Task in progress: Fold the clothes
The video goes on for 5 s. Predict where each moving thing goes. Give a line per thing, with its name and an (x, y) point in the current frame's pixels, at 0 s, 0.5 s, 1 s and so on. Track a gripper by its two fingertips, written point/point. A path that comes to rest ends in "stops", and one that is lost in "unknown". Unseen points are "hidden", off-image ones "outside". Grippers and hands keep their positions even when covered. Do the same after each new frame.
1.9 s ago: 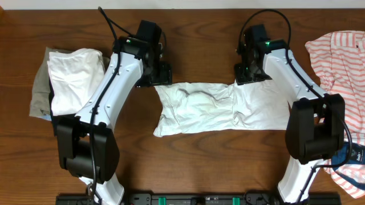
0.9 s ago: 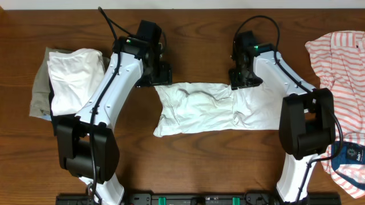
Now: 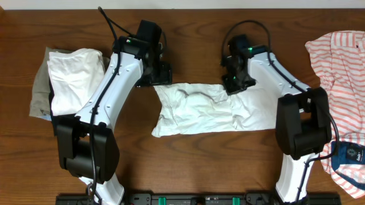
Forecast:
white garment: (220, 108) (218, 109) (218, 109) (218, 109) (218, 109) (218, 109) (215, 108) (193, 104) (174, 100) (174, 99) (179, 99)
robot's left gripper: (150, 81)/(169, 80) (150, 81)/(169, 80) (144, 96)/(170, 95) (153, 110)/(177, 109) (155, 114)/(178, 111) (166, 115)/(179, 111) (167, 116)/(168, 116) (138, 104)/(138, 103) (131, 87)/(131, 87) (121, 75)/(122, 75) (152, 75)/(152, 75)
robot's right gripper: (229, 92)/(229, 92) (225, 93)/(231, 91) (236, 75)/(248, 73) (237, 85)/(248, 83) (237, 86)/(248, 84) (237, 86)/(248, 84) (237, 86)/(248, 84) (245, 84)/(256, 82) (255, 83)/(267, 83) (264, 85)/(276, 85) (266, 85)/(277, 86)

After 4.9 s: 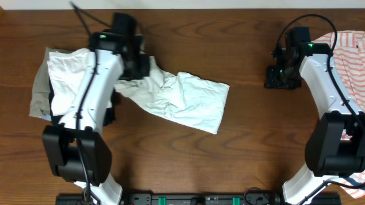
white garment: (175, 99) (188, 102) (193, 104) (195, 104) (196, 105) (196, 105) (196, 105) (194, 106) stops
robot's left gripper: (142, 73)/(143, 73) (183, 86)/(184, 86) (203, 95)/(204, 95) (213, 95)/(225, 99) (193, 96)/(205, 100) (180, 87)/(193, 87) (175, 80)/(187, 80) (175, 83)/(187, 84) stops
robot's right gripper: (265, 85)/(277, 86) (270, 84)/(281, 86) (270, 84)/(281, 86) (270, 85)/(282, 86) (257, 81)/(267, 82) (220, 75)/(227, 73) (208, 89)/(215, 88) (213, 95)/(221, 94) (208, 101)/(215, 99) (201, 108)/(206, 105) (199, 122)/(204, 118)

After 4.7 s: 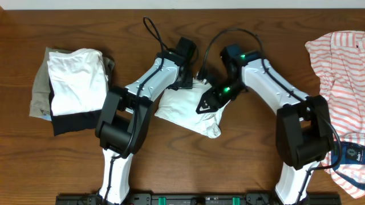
white garment: (192, 106) (192, 106) (194, 107) (202, 105) (209, 103) stops
robot's left gripper: (173, 83)/(187, 83) (173, 83)/(187, 83) (171, 89)/(184, 89) (179, 113)/(185, 112) (187, 116)/(190, 116) (170, 79)/(190, 80) (174, 91)/(191, 96) (180, 93)/(197, 98) (187, 96)/(203, 100) (192, 100)/(206, 102) (201, 107)/(203, 107)
robot's right gripper: (197, 113)/(202, 109) (201, 124)/(206, 120) (201, 121)/(207, 118) (213, 97)/(222, 92) (215, 92)/(225, 87) (221, 79)/(232, 74) (224, 101)/(232, 98) (223, 110)/(231, 107) stops

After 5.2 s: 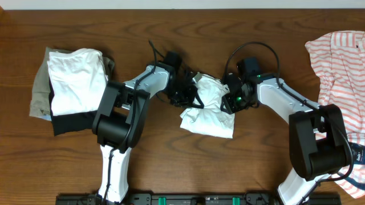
white garment: (208, 106) (190, 105) (140, 86) (114, 67) (97, 66) (74, 67) (66, 69) (64, 70) stops
robot's left gripper: (201, 107)/(202, 107) (179, 106)/(180, 106) (129, 83)/(130, 83) (104, 63)/(105, 63) (83, 64)/(85, 64) (51, 71)/(53, 71) (29, 78)/(52, 71) (33, 77)/(56, 69) (74, 61)/(96, 57) (123, 47)/(150, 51) (130, 49)/(158, 55)
robot's right gripper: (221, 109)/(229, 106) (221, 109)/(229, 106) (229, 93)/(238, 90) (229, 95)/(239, 92) (230, 95)/(239, 92) (230, 95)/(240, 92) (230, 96)/(240, 93) (230, 96)/(240, 93) (227, 91)/(241, 86) (253, 62)/(278, 61) (276, 66)/(304, 69)

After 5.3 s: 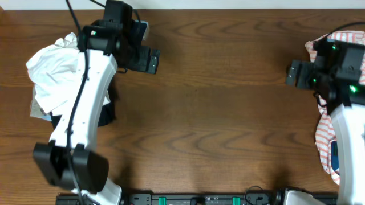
robot's left gripper: (128, 58)/(156, 63) (119, 84)/(150, 90) (113, 102)/(145, 106) (114, 102)/(145, 107) (114, 103)/(145, 107) (114, 103)/(145, 108) (114, 103)/(145, 108) (114, 103)/(145, 108) (111, 107)/(142, 112) (106, 119)/(136, 121) (93, 117)/(124, 114)
robot's right gripper: (288, 67)/(320, 72) (287, 104)/(321, 109) (284, 115)/(316, 120) (283, 119)/(316, 125) (273, 118)/(307, 117) (268, 114)/(300, 113) stops

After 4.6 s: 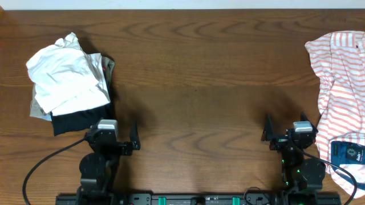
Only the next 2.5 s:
robot's left gripper: (103, 118)/(133, 118) (93, 117)/(123, 114) stops

